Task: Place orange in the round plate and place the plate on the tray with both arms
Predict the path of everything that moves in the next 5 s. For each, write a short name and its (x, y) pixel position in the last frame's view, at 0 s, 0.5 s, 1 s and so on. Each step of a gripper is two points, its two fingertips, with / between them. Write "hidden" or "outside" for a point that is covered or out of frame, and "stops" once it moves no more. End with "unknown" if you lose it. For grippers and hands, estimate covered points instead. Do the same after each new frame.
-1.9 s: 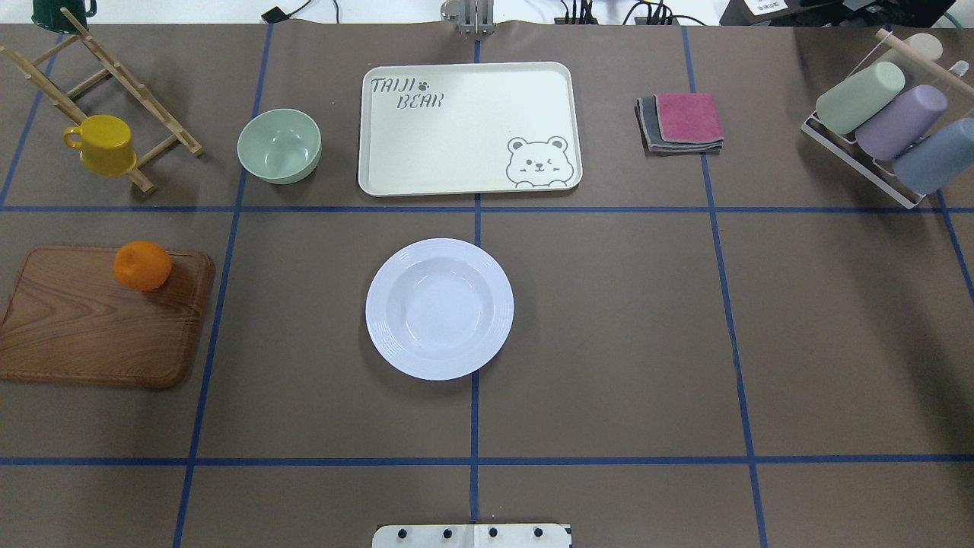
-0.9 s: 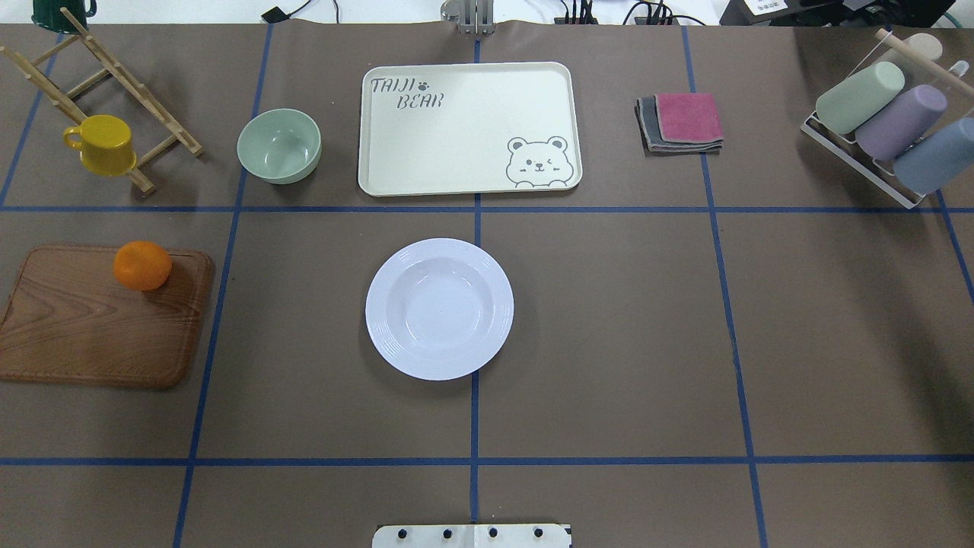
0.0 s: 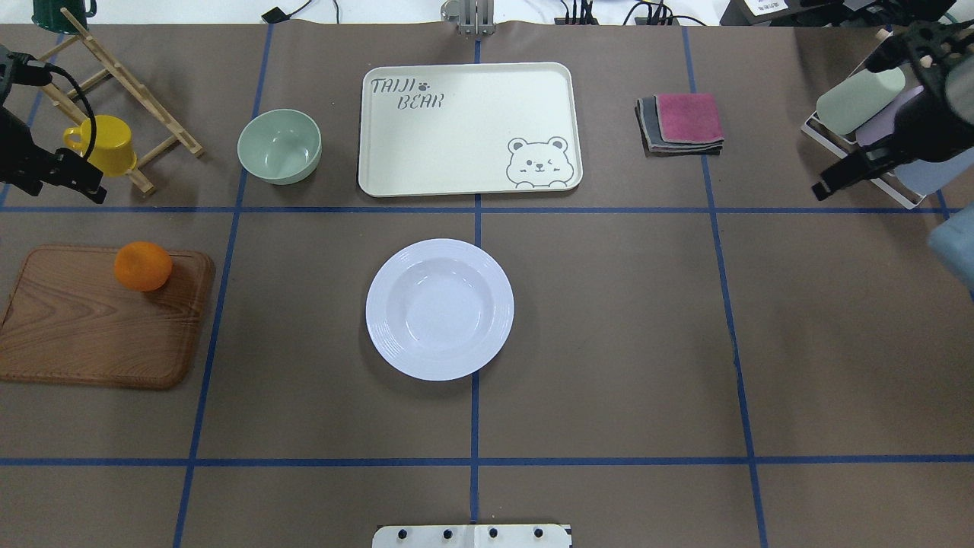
orange: (142, 266) (142, 266) (142, 266) (142, 266) (143, 267) (150, 269) (179, 257) (319, 265) (405, 295) (435, 306) (446, 305)
robot's left gripper: (39, 188)/(99, 196) (83, 209)/(140, 212) (100, 221)/(156, 223) (114, 239)/(169, 238) (121, 264)/(175, 264) (137, 275)/(182, 273) (168, 264)/(215, 261) (309, 271)/(358, 262) (397, 306)/(446, 298) (405, 313)/(458, 304) (351, 294)/(414, 289)
robot's right gripper: (817, 196)/(869, 176) (642, 234)/(693, 220) (593, 245)/(641, 237) (578, 245)/(627, 238) (575, 244)/(624, 238) (573, 243)/(621, 237) (569, 246)/(618, 240) (558, 250)/(608, 247) (526, 251)/(574, 257) (520, 255)/(568, 262) (496, 276)/(544, 283)

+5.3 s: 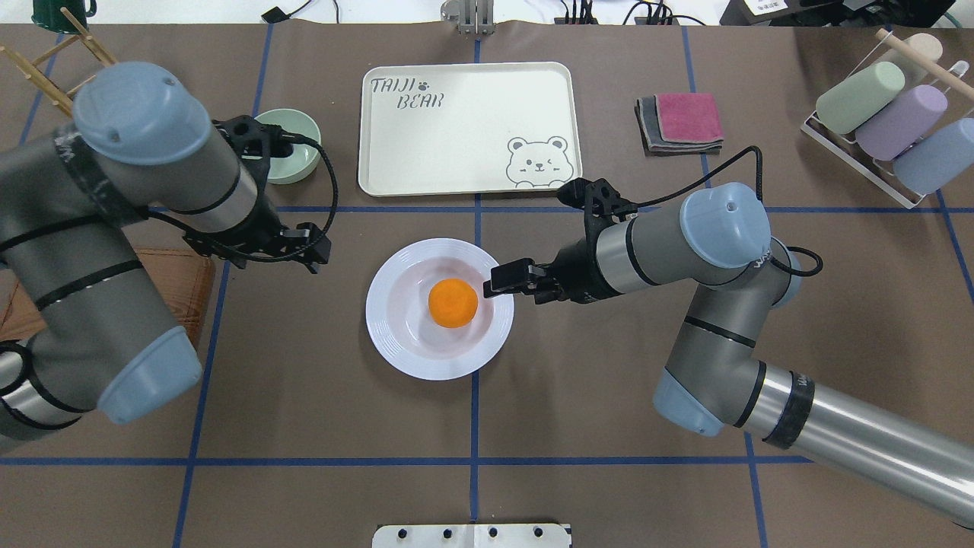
orange: (452, 303) (455, 304) (455, 304) (455, 304) (455, 304) (444, 300) (429, 295) (412, 292) (394, 296) (402, 249) (440, 163)
white round plate: (440, 307) (440, 307) (440, 307) (440, 307) (440, 307) (433, 307) (422, 305) (415, 302) (414, 296) (429, 250) (466, 168)
robot's left gripper: (247, 260)/(313, 266) (141, 214)/(208, 229) (121, 208)/(188, 224) (120, 209)/(187, 225) (120, 209)/(187, 225) (119, 209)/(186, 225) (115, 204)/(182, 220) (111, 202)/(179, 217) (109, 200)/(177, 215) (85, 179)/(154, 198) (47, 150)/(116, 173)
robot's right gripper: (486, 290)/(533, 297) (493, 283)/(532, 294) (490, 299)/(524, 309) (487, 311)/(517, 319) (481, 311)/(512, 319) (471, 307)/(499, 315) (473, 308)/(483, 310) (471, 306)/(474, 307) (470, 299)/(472, 299) (482, 262)/(483, 263) (520, 181)/(521, 183)

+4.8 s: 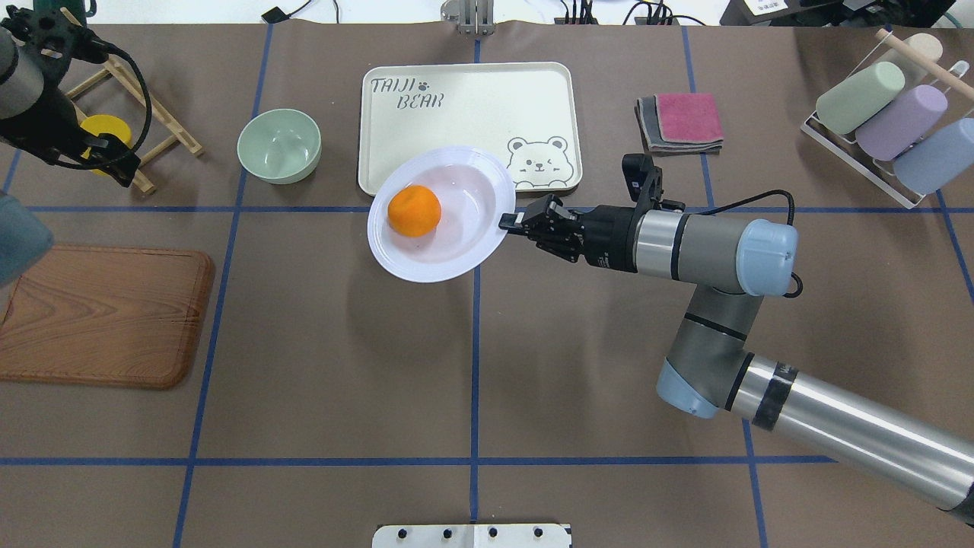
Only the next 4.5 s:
orange: (414, 210) (457, 138) (474, 112) (453, 120) (452, 122) (462, 125) (470, 122) stops
white round plate: (441, 215) (481, 144) (494, 119) (470, 128) (469, 132) (473, 136) stops
robot's left gripper: (57, 159)/(127, 180) (41, 146)/(110, 169) (37, 143)/(106, 167) (37, 144)/(107, 167) (37, 143)/(106, 166) (36, 142)/(106, 165) (34, 141)/(104, 164) (24, 144)/(93, 167) outside outside
robot's right gripper: (500, 222)/(501, 224) (535, 152)/(536, 154) (534, 136)/(535, 138) (503, 143)/(505, 145) (503, 145)/(507, 151) (504, 120)/(531, 158) (511, 154)/(557, 185) (597, 166)/(655, 182) (753, 173)/(815, 174) (899, 216)/(960, 206)

